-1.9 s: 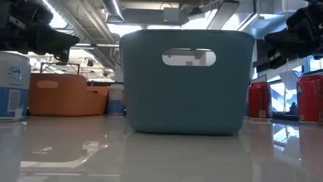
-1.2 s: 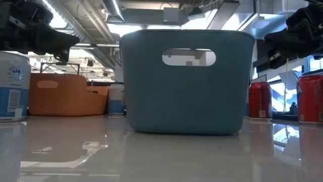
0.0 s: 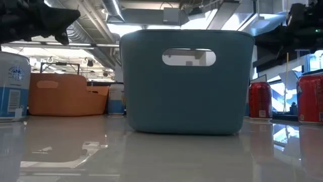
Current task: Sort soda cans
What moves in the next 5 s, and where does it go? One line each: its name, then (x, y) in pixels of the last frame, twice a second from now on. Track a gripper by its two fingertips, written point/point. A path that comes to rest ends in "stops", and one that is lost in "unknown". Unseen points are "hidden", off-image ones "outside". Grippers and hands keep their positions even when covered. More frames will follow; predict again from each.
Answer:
red soda can: (260, 101) (260, 101) (260, 101) (260, 101) (260, 101) (260, 101) (260, 101) (260, 101) (255, 89) (220, 65) hidden
robot's left gripper: (79, 13)/(79, 13) (86, 23)/(86, 23) (87, 27)/(87, 27) stops
robot's right gripper: (252, 36)/(252, 37) (249, 21)/(249, 21) (241, 36)/(241, 36) (257, 62)/(258, 62) (255, 66)/(262, 66) (254, 71)/(265, 70) (258, 83)/(270, 83) (259, 92)/(271, 91) (254, 77)/(262, 77) (221, 43)/(229, 48) (202, 74)/(210, 76)

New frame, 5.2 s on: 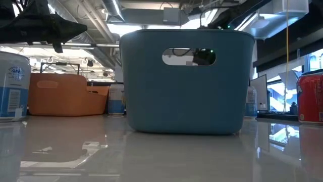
red soda can: hidden hidden hidden hidden hidden hidden hidden hidden hidden (277, 61) (221, 45)
robot's right gripper: (202, 82)/(210, 83) (201, 92)/(209, 92) (202, 85)/(212, 84) (240, 45)/(249, 49) (270, 27)/(276, 35) (317, 51)/(321, 55) outside outside outside (277, 34)/(280, 44) (220, 31)/(228, 37)

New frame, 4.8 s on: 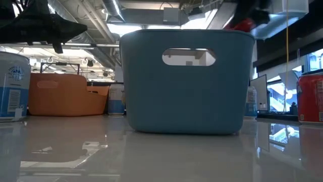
red soda can: (232, 38) (211, 55) (213, 68) hidden hidden hidden hidden hidden hidden hidden hidden
robot's left gripper: (87, 28)/(87, 28) (87, 29)/(87, 29) (87, 29)/(87, 29) (87, 31)/(87, 31) (87, 31)/(87, 31) (87, 30)/(87, 30) (87, 7)/outside outside outside outside outside
robot's right gripper: (233, 23)/(240, 32) (213, 50)/(221, 54) (212, 66)/(218, 67) (211, 83)/(217, 82) (209, 90)/(217, 88) (213, 69)/(221, 69) (215, 24)/(222, 31) (219, 25)/(225, 31) (226, 35)/(231, 39) stops

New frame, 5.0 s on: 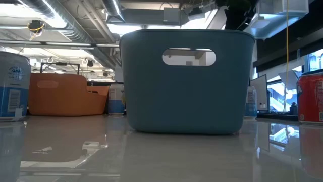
robot's right gripper: (226, 36)/(231, 38) (226, 36)/(231, 38) (226, 36)/(231, 38) (226, 36)/(231, 38) (226, 36)/(231, 38) (226, 36)/(231, 38) (226, 35)/(231, 38) (226, 35)/(231, 38) (226, 35)/(231, 38) (226, 35)/(231, 39) (233, 37)/(237, 41)

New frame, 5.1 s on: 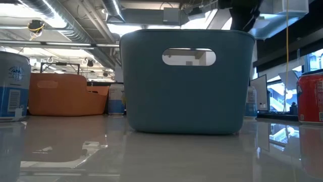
red soda can: hidden (57, 9) (127, 10) (138, 21) (149, 19) (155, 17) (163, 26) (166, 58) hidden hidden hidden
robot's left gripper: outside (61, 6)/outside (124, 18)/outside (137, 32)/(140, 21) (151, 24)/(153, 12) (160, 19)/(162, 7) (164, 31)/(169, 24) (168, 63)/(175, 61) (182, 69)/(190, 67) (184, 90)/(192, 89) (183, 96)/(191, 96)
robot's right gripper: (233, 36)/(236, 40) (225, 26)/(228, 31) (194, 14)/(198, 20) (185, 1)/(186, 6) (176, 6)/(177, 10) (169, 22)/(171, 26) (186, 28)/(189, 29) (204, 35)/(207, 35) (211, 52)/(214, 51) stops

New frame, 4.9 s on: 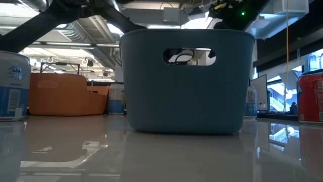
robot's left gripper: (183, 96)/(191, 96) (182, 95)/(190, 96) (181, 93)/(189, 93) (178, 82)/(186, 82) (180, 89)/(190, 89) (180, 90)/(189, 91) (178, 80)/(188, 80) (170, 44)/(178, 40) (158, 43)/(163, 34) (155, 48)/(159, 38) (155, 47)/(160, 36)
robot's right gripper: (212, 53)/(215, 52) (212, 53)/(215, 52) (212, 53)/(215, 53) (213, 54)/(216, 53) (213, 53)/(216, 53) (212, 53)/(215, 52) (212, 53)/(215, 52) (211, 53)/(214, 53) (214, 54)/(217, 54) (238, 30)/(240, 35) outside/(307, 13)

